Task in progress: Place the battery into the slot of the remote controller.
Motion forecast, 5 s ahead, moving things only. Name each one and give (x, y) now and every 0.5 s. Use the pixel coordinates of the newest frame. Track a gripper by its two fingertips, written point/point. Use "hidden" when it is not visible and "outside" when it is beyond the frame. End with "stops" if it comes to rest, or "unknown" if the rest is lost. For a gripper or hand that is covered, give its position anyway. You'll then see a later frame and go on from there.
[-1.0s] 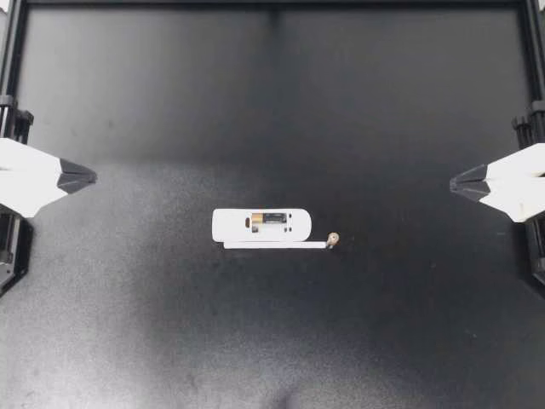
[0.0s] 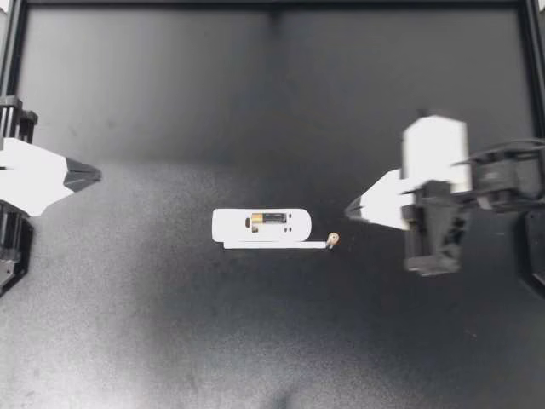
black and copper battery: (332, 240) (332, 240) (332, 240) (332, 240) (332, 240) (327, 239) (309, 227) (292, 222) (281, 222) (278, 224) (275, 226)
robot's left gripper: (92, 177)/(92, 177) (97, 180)/(97, 180) (97, 180)/(97, 180) (98, 180)/(98, 181) (98, 180)/(98, 181) (103, 183)/(103, 183) (180, 198)/(180, 198) (225, 215)/(225, 215) (228, 221)/(228, 221) stops
robot's right gripper: (355, 212)/(355, 212) (336, 233)/(336, 215) (335, 251)/(335, 213) (336, 255)/(336, 217) (333, 250)/(333, 224) (333, 244)/(334, 230) (317, 234)/(317, 219) (301, 224)/(302, 210) (289, 228)/(290, 214) (288, 231)/(289, 217) (287, 233)/(288, 219)

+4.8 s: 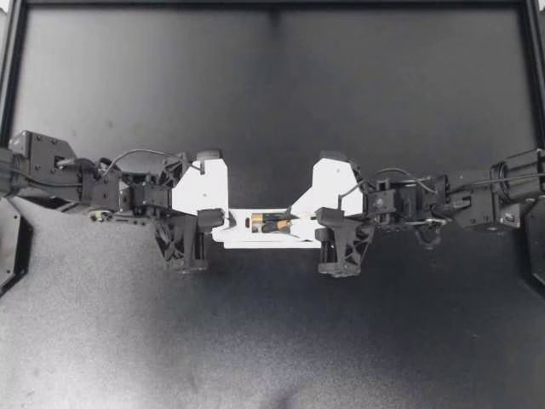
robot's left gripper: (229, 222)/(229, 222) (229, 222)/(229, 222) (229, 222)/(229, 222) (229, 222)/(229, 222) (229, 222)/(229, 222) (229, 222)/(229, 222) (229, 222)/(229, 222) (229, 222)/(229, 222) (232, 221)/(232, 221) (274, 211)/(274, 211) (275, 223)/(275, 223)
robot's right gripper: (288, 232)/(288, 218) (288, 234)/(288, 220) (285, 243)/(286, 213) (287, 241)/(292, 208) (306, 213)/(315, 208) (302, 221)/(304, 220) (294, 223)/(296, 222) (288, 227)/(290, 226) (292, 224)/(293, 223) (317, 208)/(318, 206) (329, 202)/(330, 200)

